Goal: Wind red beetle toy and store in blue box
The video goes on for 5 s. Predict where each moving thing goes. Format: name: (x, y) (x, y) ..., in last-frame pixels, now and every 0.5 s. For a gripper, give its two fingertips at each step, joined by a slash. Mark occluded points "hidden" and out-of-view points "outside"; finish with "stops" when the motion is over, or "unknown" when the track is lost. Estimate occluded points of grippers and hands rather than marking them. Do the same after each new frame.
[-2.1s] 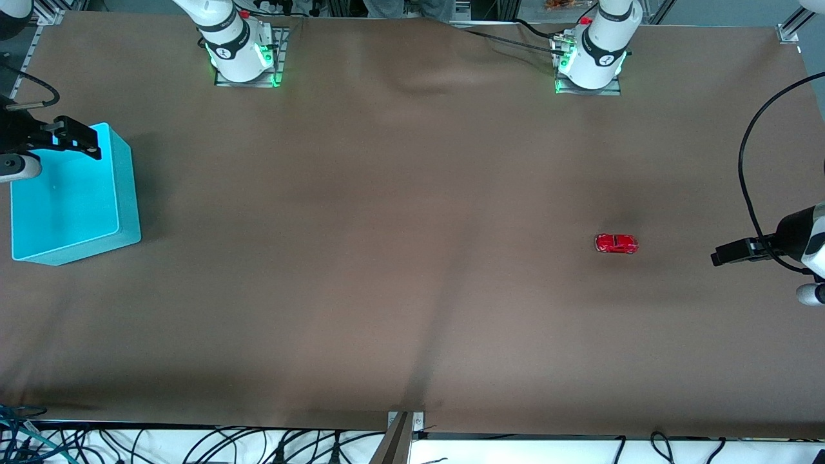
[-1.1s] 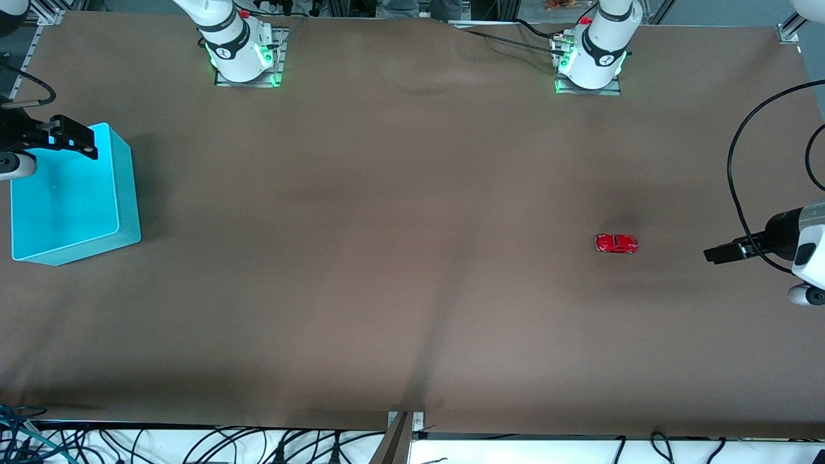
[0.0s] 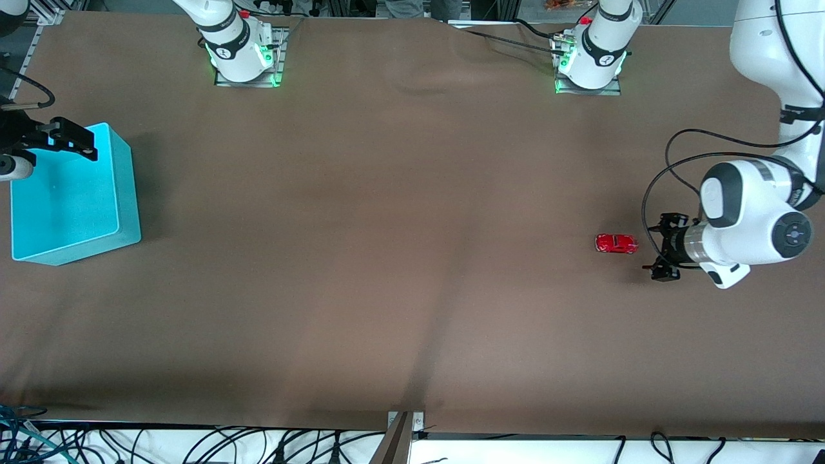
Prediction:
red beetle toy car: (616, 244) (616, 244) (616, 244) (616, 244) (611, 248) (588, 253) (556, 255) (548, 258) (553, 260) (567, 262) (593, 263)
right gripper: (648, 229)/(642, 267) (625, 223)/(622, 260) (620, 224)/(618, 261) (617, 229)/(616, 262) (614, 237)/(613, 261) (593, 243)/(593, 263) (559, 245)/(559, 265) (550, 247)/(550, 267) (554, 250)/(554, 271) (570, 251)/(570, 272) (596, 253)/(596, 273)

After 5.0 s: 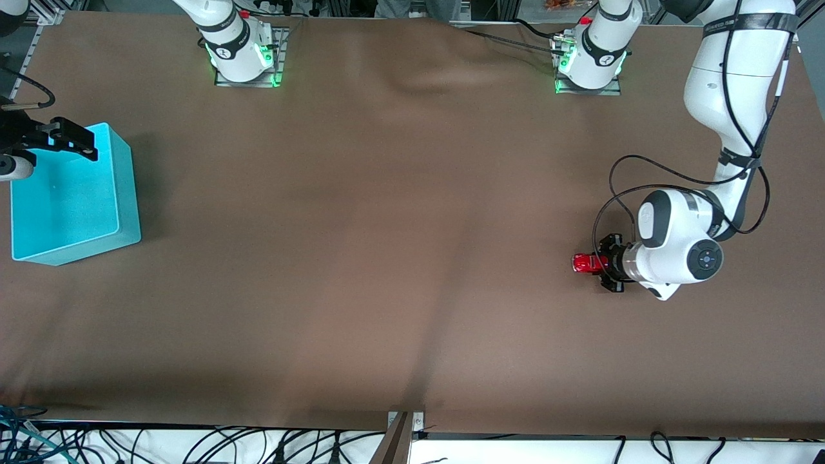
red beetle toy car: (593, 263) (614, 264) (629, 264) (635, 264) (635, 264) (579, 262) (402, 237) (206, 214) (161, 205) stops
right gripper: (596, 253)/(596, 273) (618, 254)/(618, 275) (634, 254)/(634, 275) (641, 253)/(641, 276) (641, 252)/(641, 277) (638, 250)/(639, 281) (644, 259)/(646, 293) (657, 260)/(661, 299) (678, 270)/(682, 313) (713, 268)/(711, 311) (746, 261)/(729, 298)

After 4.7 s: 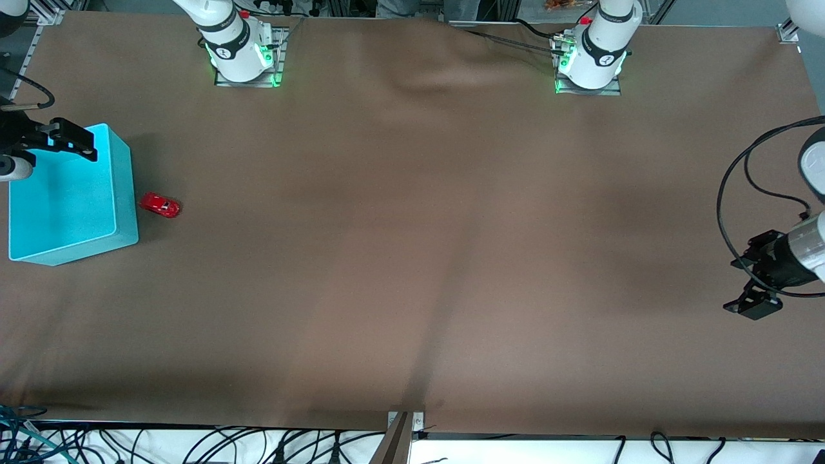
left gripper: (97, 159)/(93, 137) (97, 164)/(93, 143) (99, 168)/(95, 148) (119, 178)/(115, 161) (140, 188)/(138, 173) (154, 196)/(156, 183) (157, 203)/(159, 193) (149, 209)/(151, 198) (149, 213)/(148, 187) (144, 214)/(142, 181) (150, 218)/(148, 185)
right gripper: (731, 263)/(723, 307) (757, 260)/(734, 293) (755, 253)/(749, 266) (748, 228)/(742, 245) (744, 207)/(738, 227) (750, 203)/(744, 225) (749, 202)/(743, 224) (741, 202)/(735, 224) stops

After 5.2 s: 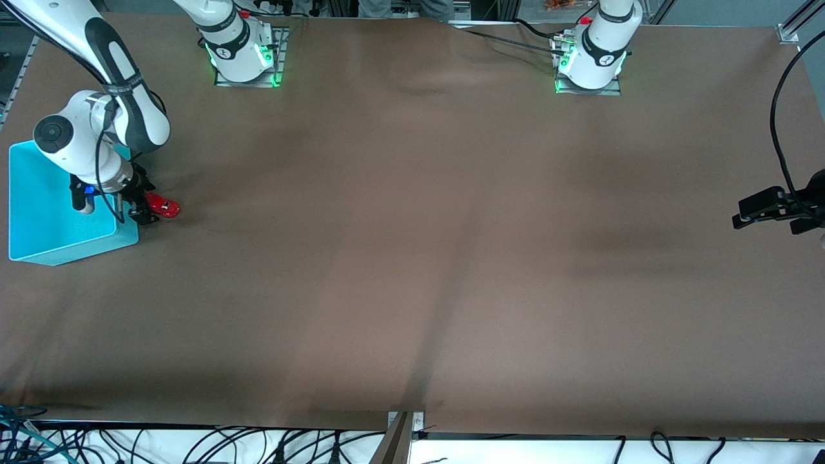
red beetle toy car: (161, 205) (161, 205) (160, 206) (157, 207) (153, 200) (145, 188) (128, 178) (89, 168) (63, 161) (52, 160) (50, 169)
left gripper: (156, 220)/(155, 188) (161, 217)/(159, 194) (160, 216)/(158, 197) (156, 216)/(153, 196) (151, 210)/(148, 190) (147, 197)/(140, 179) (135, 184)/(127, 171) (99, 171)/(91, 159) (74, 159)/(66, 149) (65, 158)/(57, 147) (62, 166)/(54, 156)

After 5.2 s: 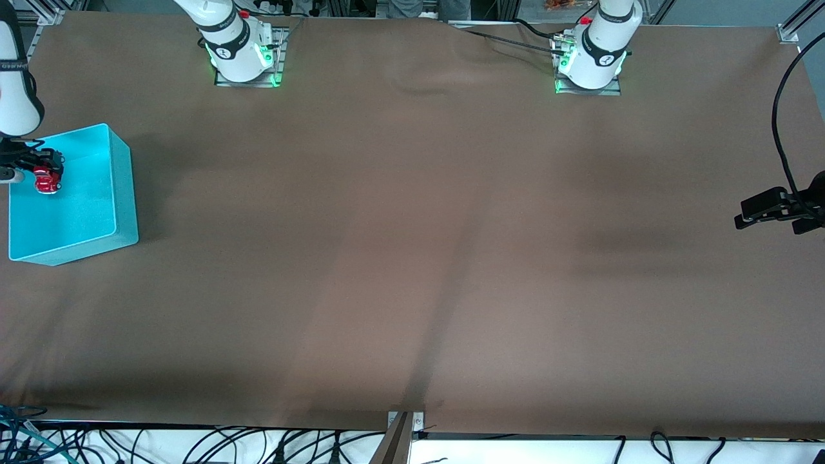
red beetle toy car: (49, 173) (62, 189) (69, 193) stops
left gripper: (61, 169)/(53, 160) (74, 186)/(66, 177) (81, 189)/(71, 179) (81, 187)/(70, 175) (72, 179)/(51, 174) (64, 167)/(24, 172) (58, 150)/(17, 158) (56, 139)/(13, 146) (68, 135)/(22, 139) (109, 143)/(78, 136) (147, 152)/(141, 137)

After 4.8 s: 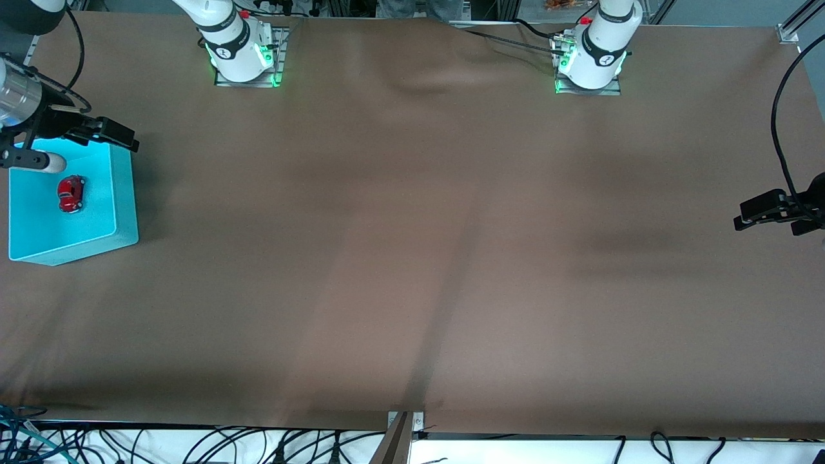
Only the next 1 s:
left gripper: (138, 150)/(132, 134) (160, 156)/(155, 140) (167, 167)/(163, 151)

